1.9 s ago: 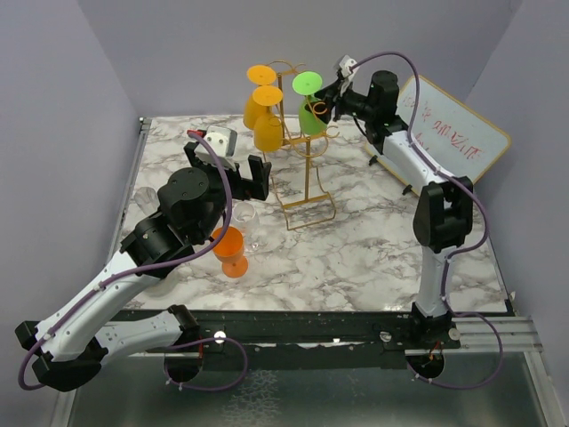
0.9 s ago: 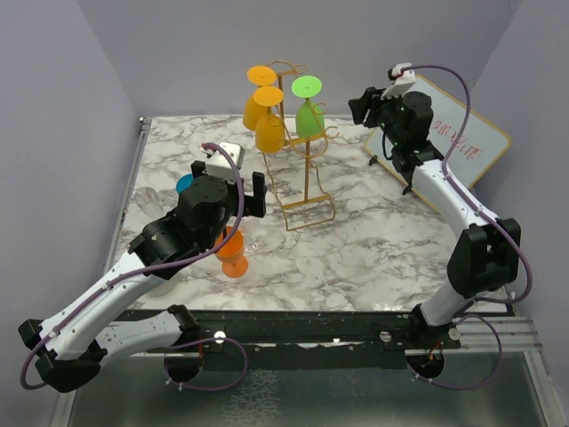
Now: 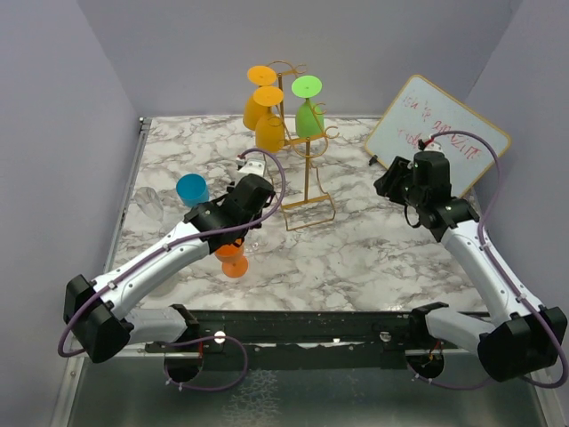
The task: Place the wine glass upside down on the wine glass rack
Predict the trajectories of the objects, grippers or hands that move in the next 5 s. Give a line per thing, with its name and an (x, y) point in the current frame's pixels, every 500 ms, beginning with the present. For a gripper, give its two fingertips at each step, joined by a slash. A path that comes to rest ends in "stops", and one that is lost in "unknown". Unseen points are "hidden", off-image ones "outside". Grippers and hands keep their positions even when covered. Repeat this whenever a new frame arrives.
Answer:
clear wine glass: (246, 224) (246, 224) (251, 225) (288, 236) (316, 223) (334, 198) (339, 192) stops
robot's left gripper: (245, 211)/(254, 212) (252, 213)/(255, 214) (263, 218)/(263, 218) (292, 225)/(292, 225) (314, 222)/(314, 222) (336, 199)/(336, 199) (339, 198)/(339, 198) stops
robot's right gripper: (378, 183)/(391, 187) (371, 202)/(382, 209) (371, 201)/(381, 209) (375, 194)/(384, 202) (369, 188)/(375, 196) (365, 203)/(365, 218) (363, 191)/(360, 202) (359, 187)/(356, 198) (353, 185)/(351, 191) (350, 183)/(349, 188) (348, 185)/(346, 190)

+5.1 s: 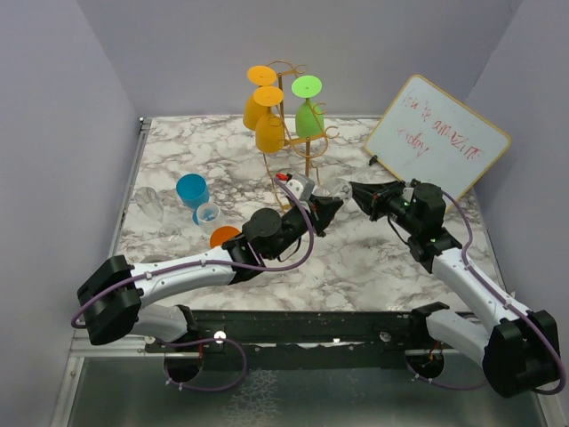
clear wine glass: (340, 189) (341, 190) (347, 188) (362, 150) (356, 133) (341, 126) (331, 122) (326, 124) (322, 128) (321, 130) (325, 136)
robot's left gripper: (342, 200)/(343, 200) (331, 201)/(345, 210) (288, 193)/(314, 208) (244, 174)/(281, 181) (219, 172)/(259, 177) (206, 171)/(248, 176) (204, 171)/(246, 176) (204, 171)/(246, 176) (206, 172)/(248, 176) (207, 173)/(249, 178) (211, 177)/(252, 183)
robot's right gripper: (347, 186)/(347, 188) (349, 184)/(349, 184) (361, 173)/(361, 173) (366, 141)/(366, 141) (359, 119)/(359, 119) (340, 121)/(340, 121) (329, 116)/(329, 116) (323, 121)/(323, 121) (320, 127)/(322, 124) (317, 132)/(324, 121) (325, 139)/(337, 126)

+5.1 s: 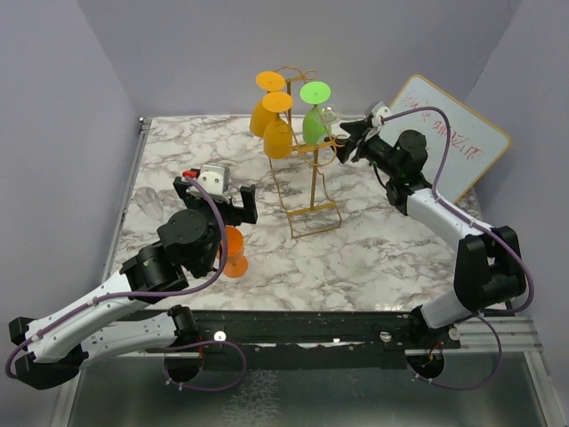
orange wine glass: (231, 250) (231, 250) (231, 250) (231, 250) (231, 250) (234, 251) (254, 249) (293, 239) (331, 227) (340, 214) (344, 214)
robot's left gripper: (212, 178)/(253, 185) (213, 181)/(254, 187) (216, 181)/(256, 189) (228, 202)/(265, 209) (230, 236)/(261, 237) (243, 243)/(254, 243) (269, 241)/(269, 241) (302, 232)/(302, 232) (336, 228)/(336, 228) (347, 221)/(347, 221) (349, 223)/(349, 223)
robot's right gripper: (326, 138)/(340, 125) (335, 131)/(353, 121) (353, 128)/(374, 122) (362, 170)/(378, 174) (348, 217)/(361, 226) (347, 220)/(357, 229) (350, 219)/(360, 228) (350, 214)/(354, 225) (355, 215)/(355, 230) (354, 212)/(354, 226) (354, 210)/(353, 220)

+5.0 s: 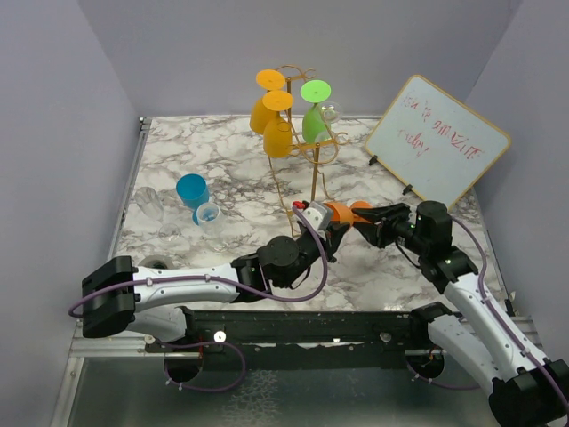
orange wine glass: (344, 214) (347, 216) (349, 218) (354, 220) (368, 204) (371, 183) (363, 172) (355, 164) (352, 158) (349, 159) (344, 162)
robot's left gripper: (349, 223)/(349, 223) (349, 227)/(349, 227) (351, 232)/(354, 234) (311, 223)/(337, 245) (270, 209)/(304, 221) (246, 207)/(280, 209) (247, 208)/(278, 208) (250, 206)/(281, 207) stops
robot's right gripper: (354, 210)/(353, 221) (352, 211)/(351, 221) (352, 213)/(352, 214) (366, 202)/(366, 202) (381, 180)/(381, 180) (376, 152)/(377, 152) (362, 149)/(362, 148) (349, 146)/(349, 145) (348, 139)/(348, 139) (342, 143)/(342, 143) (337, 147)/(338, 146)

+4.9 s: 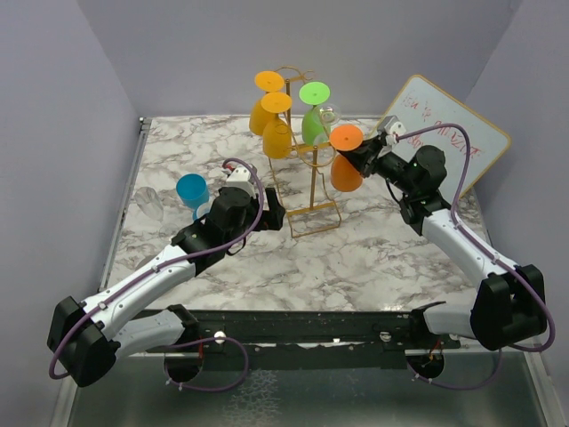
clear wine glass: (212, 223) (212, 223) hidden hidden hidden (213, 225) (235, 223) (269, 226) (311, 237) (327, 231) (337, 228)
robot's left gripper: (253, 207)/(283, 209) (251, 204)/(282, 206) (228, 186)/(263, 189) (211, 205)/(237, 202) (208, 211)/(229, 208) (219, 212)/(227, 211) (246, 210)/(246, 210) (273, 214)/(273, 214) (310, 229)/(310, 229) (319, 219)/(319, 219) (336, 225)/(336, 225)
robot's right gripper: (339, 146)/(339, 145) (332, 156)/(336, 150) (343, 168)/(357, 152) (356, 193)/(371, 180) (358, 197)/(369, 187) (349, 200)/(357, 194) (354, 195)/(362, 194) (358, 208)/(363, 218) (356, 223)/(357, 239) (355, 224)/(354, 238) (352, 225)/(352, 240)

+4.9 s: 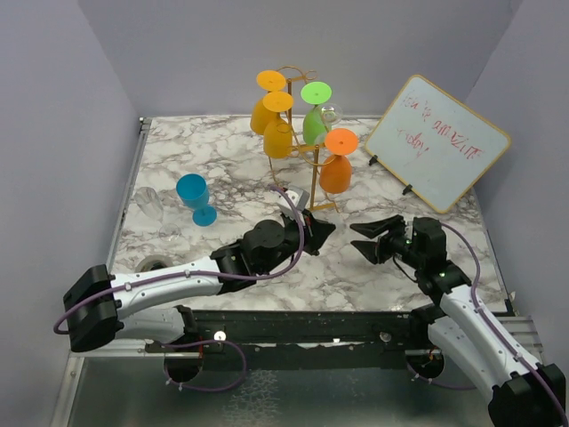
clear wine glass: (336, 229) (341, 227) (345, 227) (348, 225) (347, 220) (348, 209) (369, 166) (374, 133) (357, 115) (340, 97) (329, 83)
robot's left gripper: (334, 224)/(334, 224) (342, 230)/(342, 230) (345, 232)/(345, 232) (349, 234)/(349, 234) (350, 235)/(350, 235) (323, 223)/(347, 240) (280, 197)/(315, 209) (231, 181)/(267, 178) (231, 169)/(265, 170) stops
robot's right gripper: (352, 226)/(352, 240) (351, 224)/(350, 235) (349, 225)/(348, 231) (349, 224)/(348, 230) (347, 218)/(347, 218) (351, 211)/(351, 211) (377, 174)/(377, 174) (391, 113)/(391, 113) (365, 82)/(365, 82) (332, 90)/(332, 90) (328, 79)/(328, 79)

